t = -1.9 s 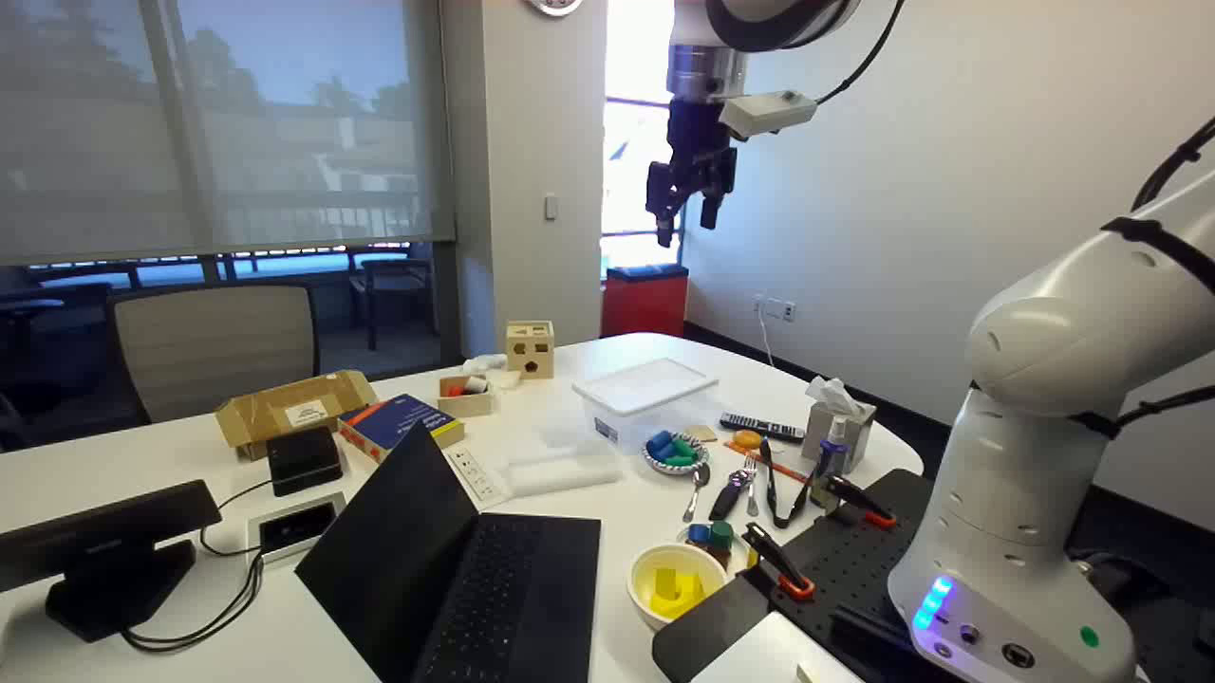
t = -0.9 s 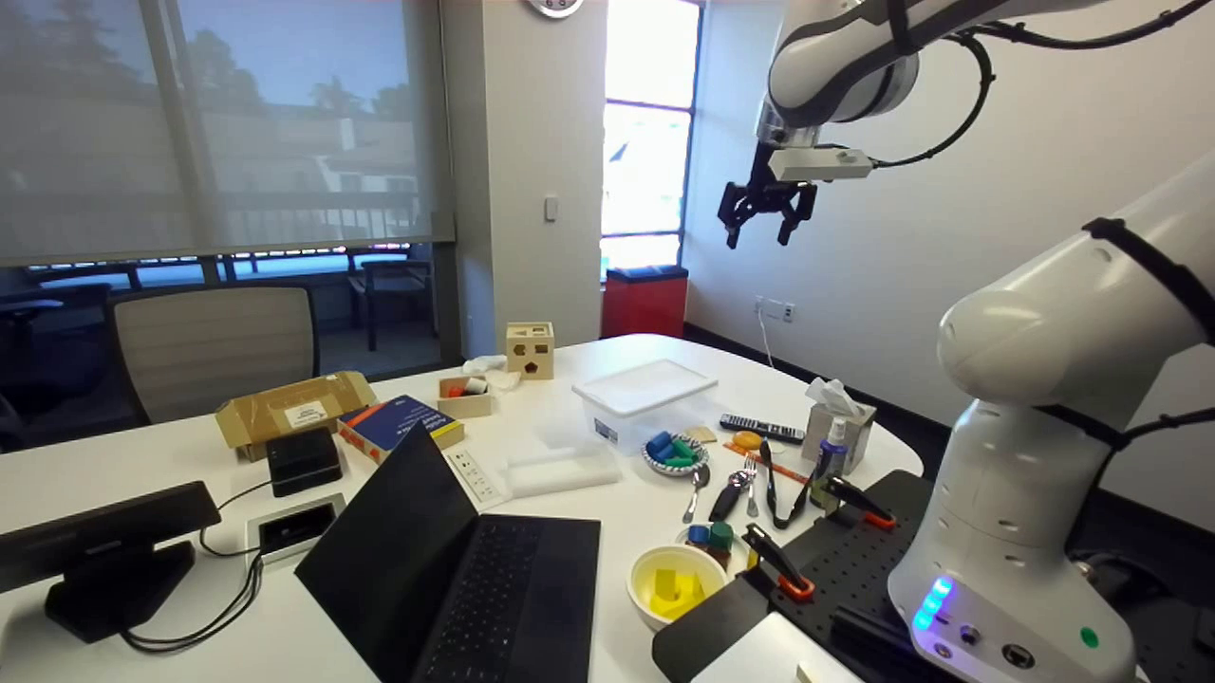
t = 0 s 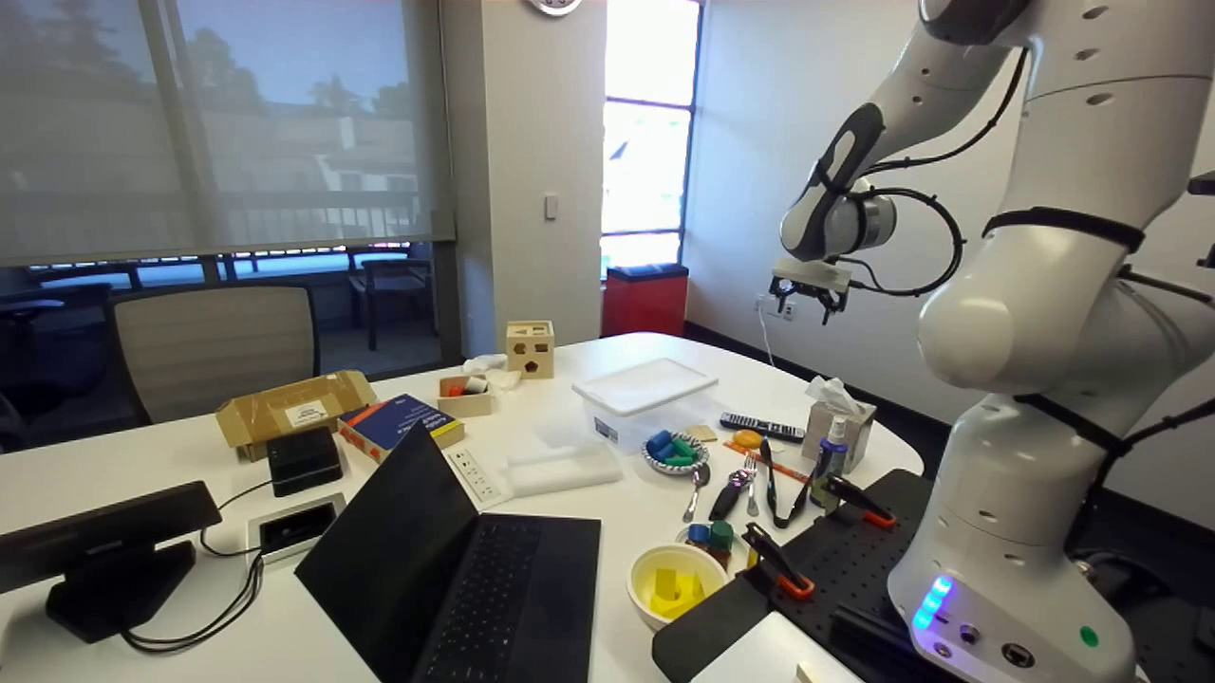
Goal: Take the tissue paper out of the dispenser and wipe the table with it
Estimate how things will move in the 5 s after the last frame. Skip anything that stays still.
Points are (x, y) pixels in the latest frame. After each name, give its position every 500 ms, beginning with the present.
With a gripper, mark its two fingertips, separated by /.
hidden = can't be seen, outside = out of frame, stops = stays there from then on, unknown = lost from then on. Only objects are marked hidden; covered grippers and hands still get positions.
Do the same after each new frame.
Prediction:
white tissue paper: (833, 397) (833, 397) (833, 397) (834, 395) (837, 396) (839, 395) (839, 395) (840, 392) (834, 378) (825, 351) (819, 323)
gray tissue box: (837, 434) (837, 434) (837, 434) (837, 434) (837, 434) (837, 434) (837, 434) (838, 433) (834, 428) (824, 411) (811, 385)
gripper: (823, 322)/(783, 312) (849, 351)/(814, 338) (846, 383)/(814, 368) (849, 395)/(820, 380) (856, 403)/(828, 389) (860, 397)/(833, 384) (858, 397)/(842, 390) (850, 394)/(850, 394) (845, 360)/(845, 360) (817, 312)/(817, 312) (800, 274)/(800, 274)

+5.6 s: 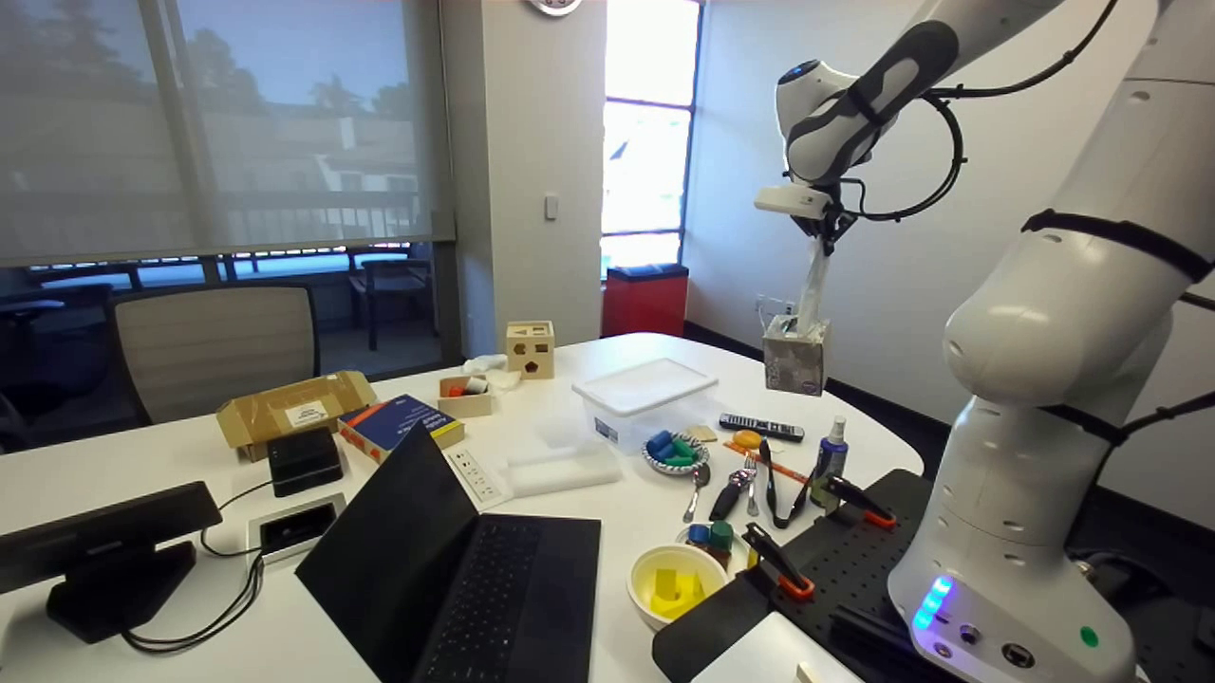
white tissue paper: (812, 288) (827, 315) (841, 341) (858, 366) (868, 373) (878, 370) (897, 364) (883, 362) (867, 360) (861, 356) (852, 350)
gray tissue box: (795, 355) (813, 378) (830, 400) (846, 423) (850, 431) (858, 430) (892, 424) (868, 422) (851, 424) stops
gripper: (826, 253)/(826, 253) (861, 265)/(861, 265) (876, 302)/(875, 302) (873, 335)/(872, 334) (882, 355)/(882, 355) (899, 343)/(899, 343) (914, 330)/(914, 330) (895, 328)/(894, 328) (887, 332)/(886, 331) (873, 337)/(873, 337) (859, 309)/(859, 308)

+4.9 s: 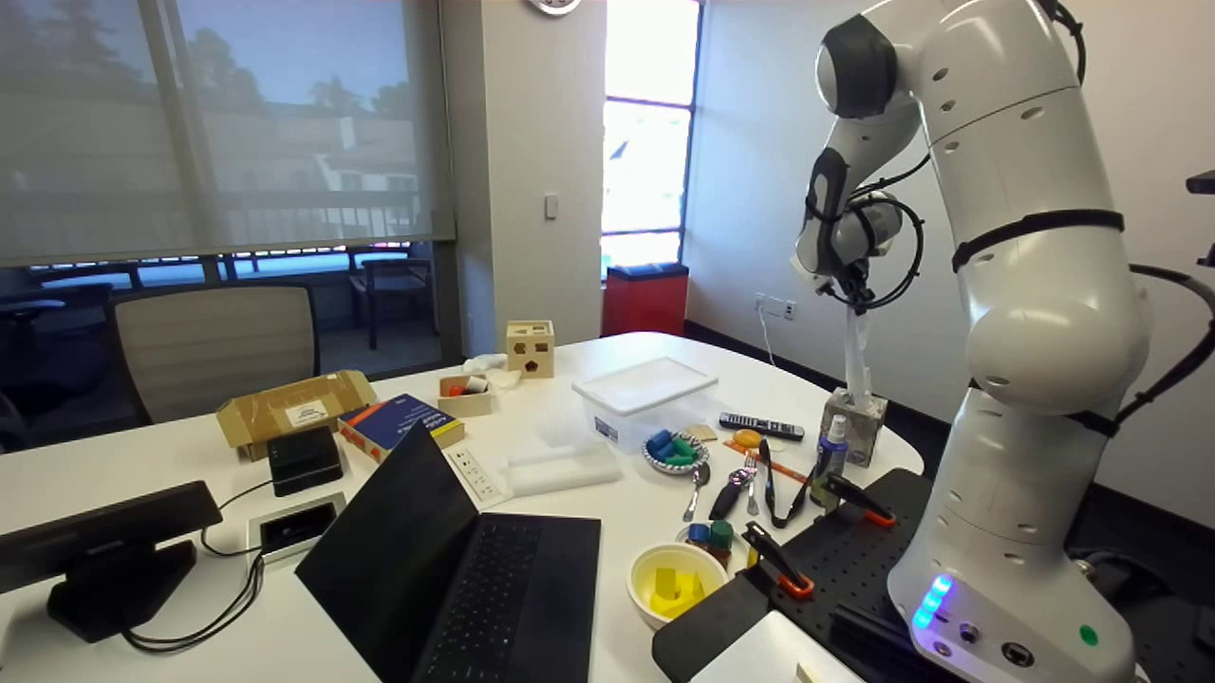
white tissue paper: (856, 353) (824, 330) (741, 361) (657, 436) (645, 474) (655, 492) (647, 508) (625, 507) (632, 510) (646, 515) (643, 524)
gripper: (860, 312)/(860, 312) (837, 287)/(837, 287) (733, 318)/(732, 318) (644, 380)/(643, 380) (655, 434)/(655, 434) (683, 459)/(683, 459) (678, 488)/(677, 488) (646, 488)/(645, 488) (647, 469)/(646, 469) (675, 484)/(675, 483) (658, 503)/(658, 503)

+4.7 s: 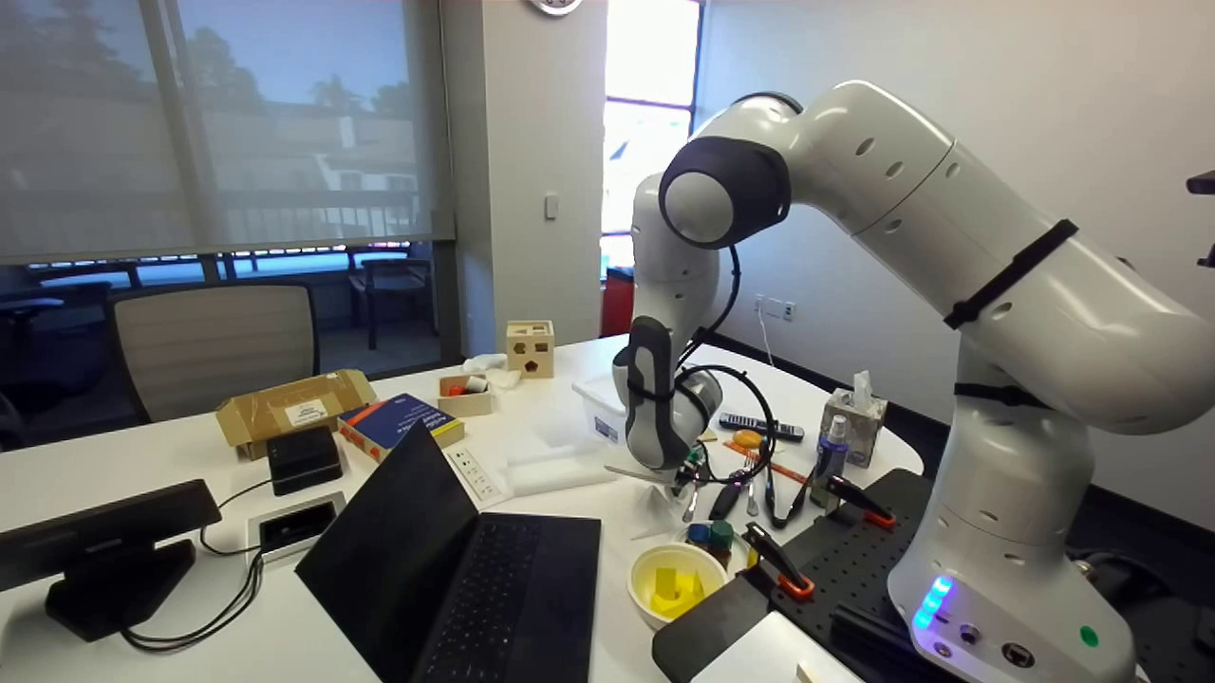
white tissue paper: (651, 516) (639, 528) (640, 509) (645, 508) (651, 510) (649, 509) (644, 508) (640, 511) (644, 514) (682, 435) (772, 379)
gripper: (675, 491)/(675, 491) (649, 504)/(648, 504) (637, 477)/(637, 477) (669, 469)/(668, 469) (676, 489)/(676, 489) (656, 499)/(656, 499) (653, 488)/(653, 488) (661, 483)/(661, 483) (654, 488)/(654, 488) (698, 398)/(697, 397) (804, 319)/(803, 319)

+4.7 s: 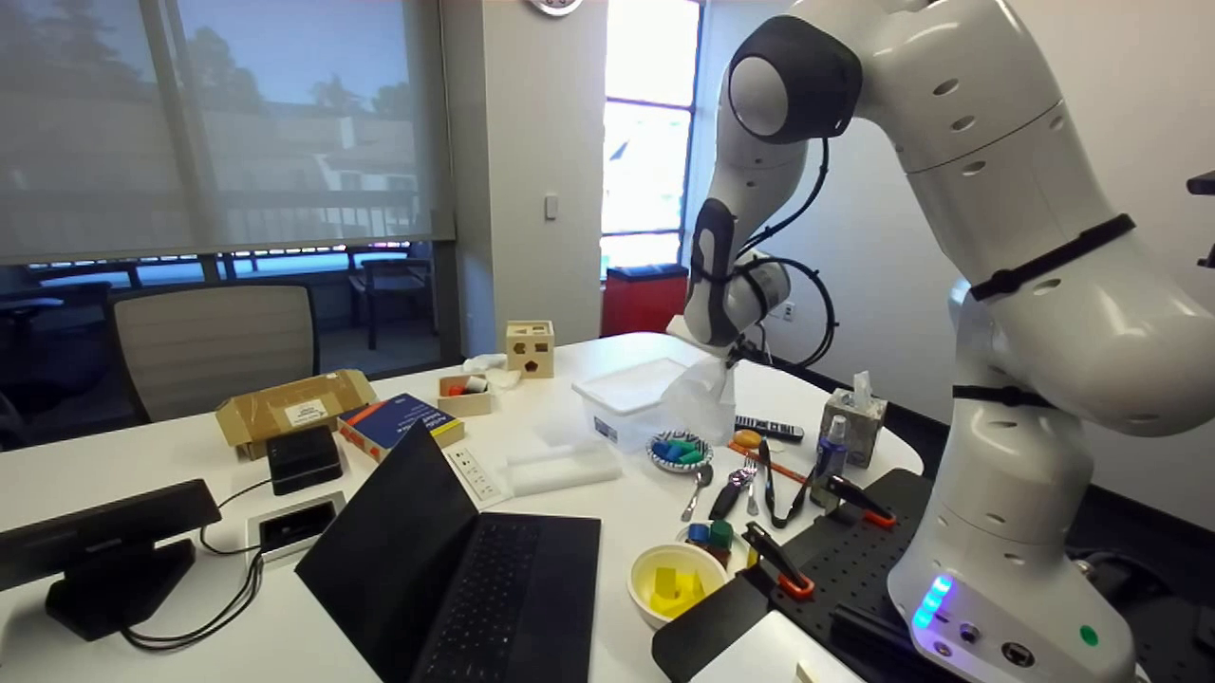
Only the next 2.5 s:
white tissue paper: (699, 402) (808, 367) (846, 363) (847, 377) (830, 394) (812, 411)
gripper: (728, 365)/(728, 365) (838, 309)/(838, 309) (866, 320)/(866, 320) (855, 331)/(854, 331) (848, 355)/(840, 347) (840, 349)/(817, 333)

